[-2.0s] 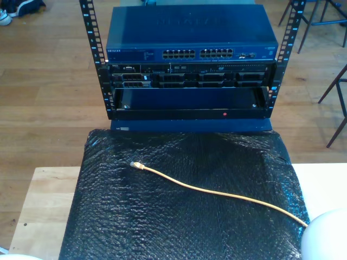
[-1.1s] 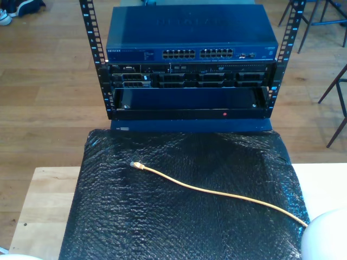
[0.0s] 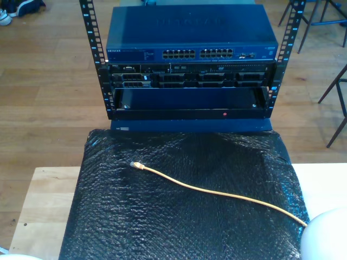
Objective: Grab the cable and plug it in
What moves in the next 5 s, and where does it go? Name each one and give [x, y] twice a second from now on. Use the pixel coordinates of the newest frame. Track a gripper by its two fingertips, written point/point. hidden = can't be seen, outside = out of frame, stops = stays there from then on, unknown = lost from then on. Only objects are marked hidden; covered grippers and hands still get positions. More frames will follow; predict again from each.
robot's left gripper: outside outside outside outside outside outside outside [4, 218]/outside [19, 212]/[7, 247] [24, 211]/[14, 244] [28, 210]/[18, 242]
robot's right gripper: outside outside outside outside outside outside outside outside outside outside [308, 156]/[320, 126]

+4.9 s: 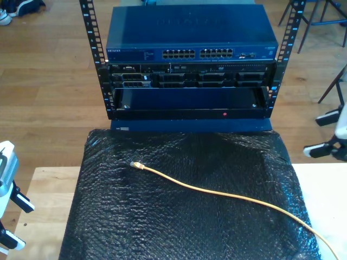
robot's left gripper: [28, 210]/[18, 242] [31, 212]/[22, 244] [43, 214]/[35, 245] [48, 210]/[43, 239] [44, 206]/[44, 233] [37, 193]/[39, 220] [35, 190]/[37, 217] [37, 194]/[39, 220] stops
robot's right gripper: [314, 154]/[326, 126] [275, 155]/[286, 125] [236, 158]/[248, 128] [211, 162]/[221, 133] [178, 171]/[187, 142] [155, 173]/[165, 145] [146, 173]/[157, 145] [142, 176]/[154, 151] [138, 175]/[151, 151] [140, 176]/[153, 154] [141, 175]/[152, 159]

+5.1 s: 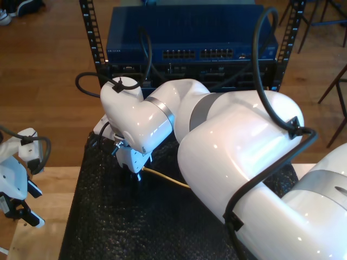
yellow ethernet cable: [240, 197] [240, 197] [240, 197] [240, 197] [240, 198] [240, 198] [249, 192] [257, 185] [267, 178] [275, 175] [275, 187]
robot's left gripper: [37, 195]/[39, 220] [37, 195]/[39, 220] [37, 195]/[39, 221] [37, 195]/[39, 220] [37, 195]/[39, 220] [37, 194]/[39, 220] [37, 194]/[39, 220] [38, 196]/[39, 222] [38, 195]/[39, 221] [39, 195]/[40, 221] [67, 185]/[67, 211]
robot's right gripper: [141, 175]/[151, 159] [141, 176]/[149, 163] [148, 171]/[153, 163] [146, 170]/[151, 161] [144, 172]/[148, 164] [144, 170]/[147, 167] [145, 162]/[146, 157] [162, 154]/[163, 149] [189, 150]/[189, 146] [217, 155]/[216, 151] [217, 173]/[215, 169]

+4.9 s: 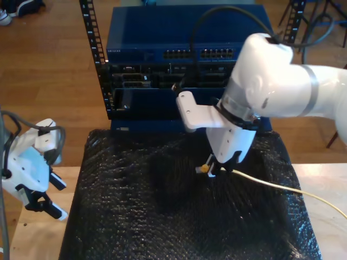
robot's left gripper: [61, 187]/[61, 213] [100, 177]/[99, 203] [143, 157]/[142, 184] [167, 134]/[168, 161] [184, 121]/[185, 149] [194, 123]/[193, 153] [197, 117]/[196, 149] [197, 117]/[196, 146] [195, 121]/[194, 144] [196, 115]/[196, 135] [197, 121]/[197, 136]
robot's right gripper: [215, 173]/[213, 169] [219, 167]/[218, 163] [223, 153]/[222, 148] [222, 146]/[221, 141] [220, 144]/[219, 139] [217, 144]/[216, 139] [213, 141]/[213, 136] stops

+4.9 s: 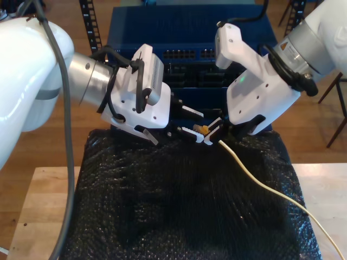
yellow ethernet cable: [274, 192] [274, 192] [275, 192] [276, 190] [276, 187] [274, 182] [271, 176] [274, 174] [276, 163] [274, 156] [269, 152]
robot's left gripper: [196, 119]/[196, 137] [198, 122]/[198, 134] [201, 125]/[201, 134] [202, 129]/[202, 134] [202, 125]/[202, 130] [205, 124]/[206, 127] [197, 109]/[197, 111] [201, 108]/[200, 110] [202, 100]/[200, 100] [195, 89]/[193, 89] [189, 86]/[186, 86]
robot's right gripper: [211, 140]/[211, 136] [211, 140]/[211, 136] [211, 140]/[211, 135] [211, 140]/[211, 135] [256, 127]/[253, 101] [268, 125]/[262, 89] [278, 116]/[267, 71] [270, 121]/[258, 65] [274, 113]/[266, 53] [260, 111]/[250, 50] [250, 103]/[244, 42]

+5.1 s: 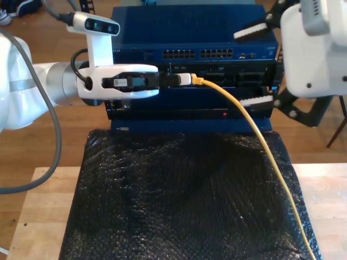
yellow ethernet cable: [268, 151] [267, 147] [264, 146] [263, 145] [263, 145] [262, 145] [263, 144] [265, 143] [265, 143] [260, 143] [256, 143]
robot's left gripper: [188, 84]/[185, 84] [187, 80]/[184, 80] [182, 77]/[179, 76] [180, 78]/[177, 77] [179, 79]/[176, 78] [178, 75]/[174, 74] [176, 75]/[173, 75] [175, 76]/[171, 75] [175, 76]/[171, 75] [168, 71]/[164, 70] [168, 73]/[164, 72]
robot's right gripper: [246, 102]/[241, 41] [225, 99]/[220, 41] [209, 98]/[206, 45] [193, 96]/[189, 50] [192, 88]/[190, 53] [191, 87]/[189, 54] [185, 89]/[183, 59] [187, 83]/[185, 56] [187, 82]/[185, 57] [186, 81]/[184, 58] [184, 83]/[182, 60]

